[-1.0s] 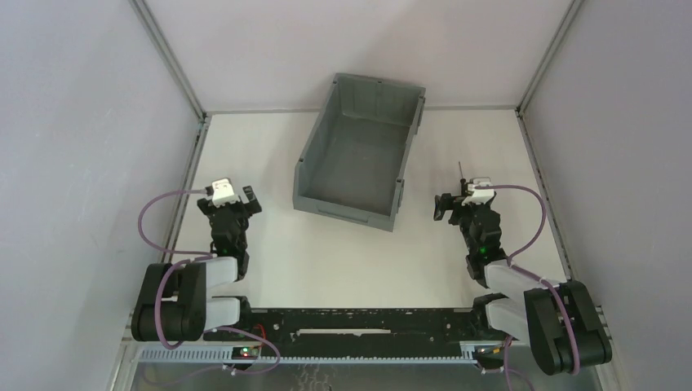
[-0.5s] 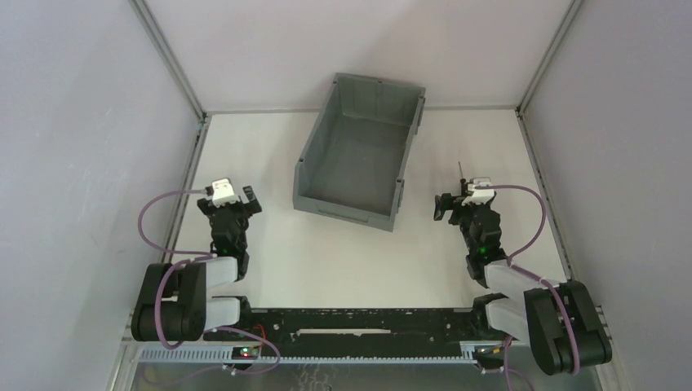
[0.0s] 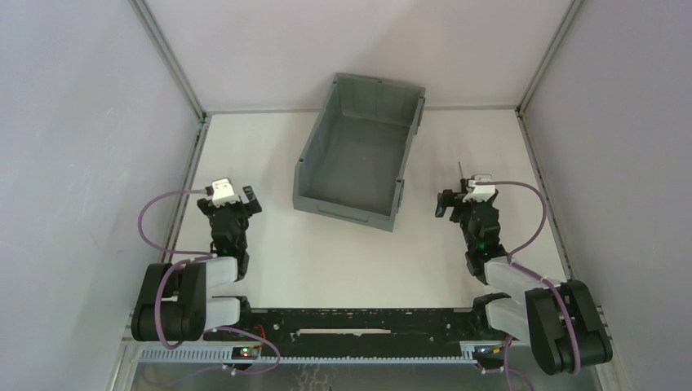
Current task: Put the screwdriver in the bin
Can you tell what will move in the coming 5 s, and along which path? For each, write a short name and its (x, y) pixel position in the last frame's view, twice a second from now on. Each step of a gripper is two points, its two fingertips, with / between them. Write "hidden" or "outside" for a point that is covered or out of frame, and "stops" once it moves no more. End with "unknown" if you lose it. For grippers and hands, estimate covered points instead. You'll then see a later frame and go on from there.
black and yellow screwdriver: (464, 184) (464, 184) (464, 184) (464, 184) (464, 184) (464, 184) (464, 184) (467, 175) (471, 164) (478, 144) (483, 119)
right gripper: (438, 216)/(454, 220) (445, 183)/(463, 189) (460, 160)/(480, 167) (472, 137)/(496, 145) (466, 129)/(489, 134) (456, 145)/(474, 149) (452, 171)/(468, 173) (457, 169)/(470, 171) (465, 164)/(474, 165) (475, 149)/(481, 150) (480, 129)/(487, 130)

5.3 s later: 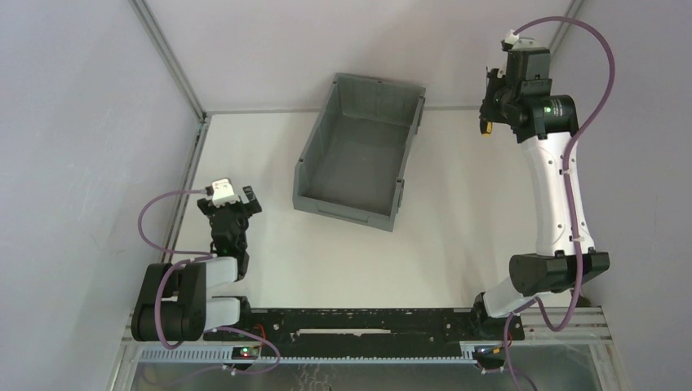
black and yellow screwdriver: (487, 103) (437, 102) (398, 104) (385, 126) (376, 149) (373, 164) stops
right gripper: (482, 117)/(490, 118) (434, 115)/(441, 116) (395, 116)/(403, 117) (382, 134)/(389, 134) (371, 152)/(379, 152) (364, 164)/(377, 165) (352, 156)/(373, 159) (347, 133)/(366, 136) (351, 108)/(371, 110) (403, 105)/(425, 108) (462, 112)/(485, 116)

